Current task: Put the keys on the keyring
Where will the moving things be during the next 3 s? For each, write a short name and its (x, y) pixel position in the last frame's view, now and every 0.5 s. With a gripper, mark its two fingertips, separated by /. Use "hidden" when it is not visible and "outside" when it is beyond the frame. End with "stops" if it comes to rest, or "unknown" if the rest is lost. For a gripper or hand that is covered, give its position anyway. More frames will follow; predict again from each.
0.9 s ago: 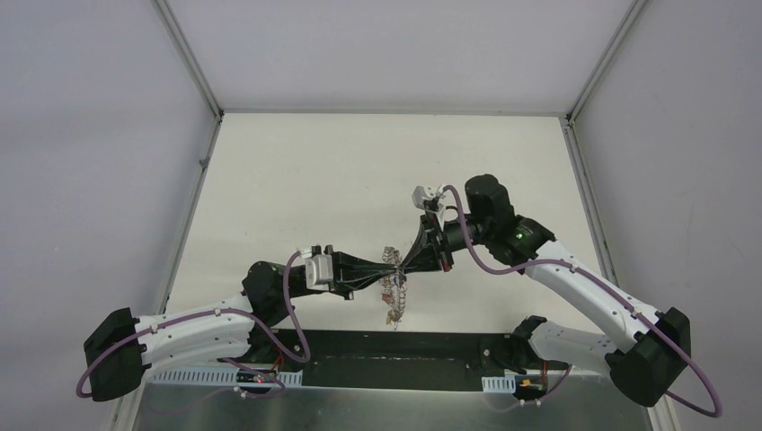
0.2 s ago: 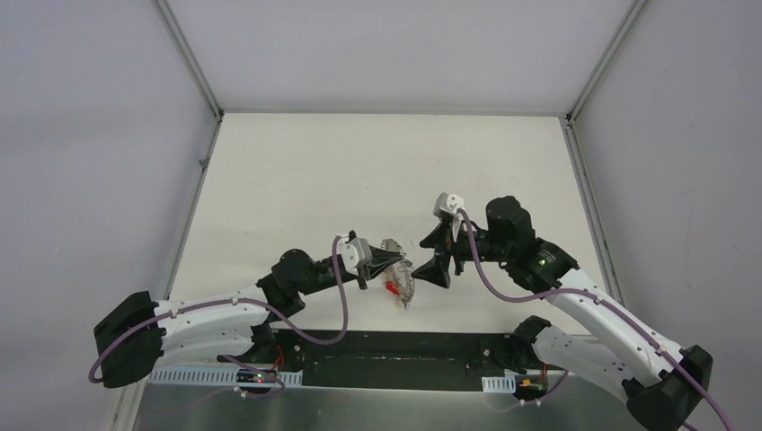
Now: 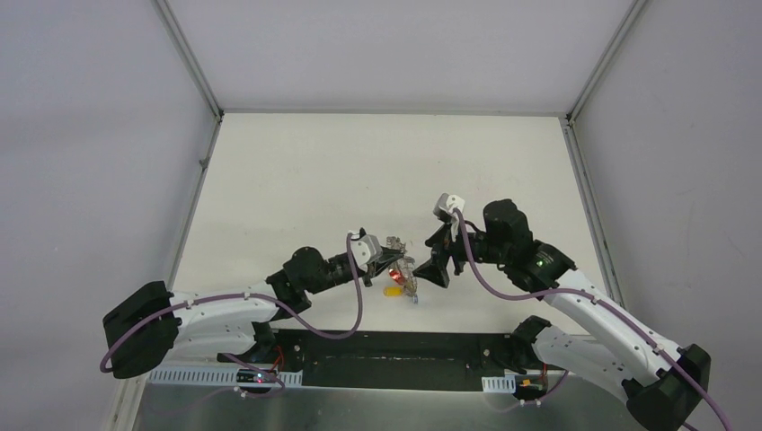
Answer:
large metal keyring with tagged keys: (401, 271) (385, 276) (352, 293) stops
robot's left gripper: (403, 251)/(403, 251) (375, 256)/(375, 257) (341, 241)/(368, 263) (320, 222)/(352, 234) (272, 215)/(305, 216) (275, 205)/(306, 210) (275, 204)/(306, 208)
robot's right gripper: (413, 271)/(425, 244) (414, 272)/(430, 248) (423, 258)/(445, 240) (467, 226)/(498, 225) (488, 232)/(521, 235) (493, 211)/(526, 215) (495, 206)/(527, 210)

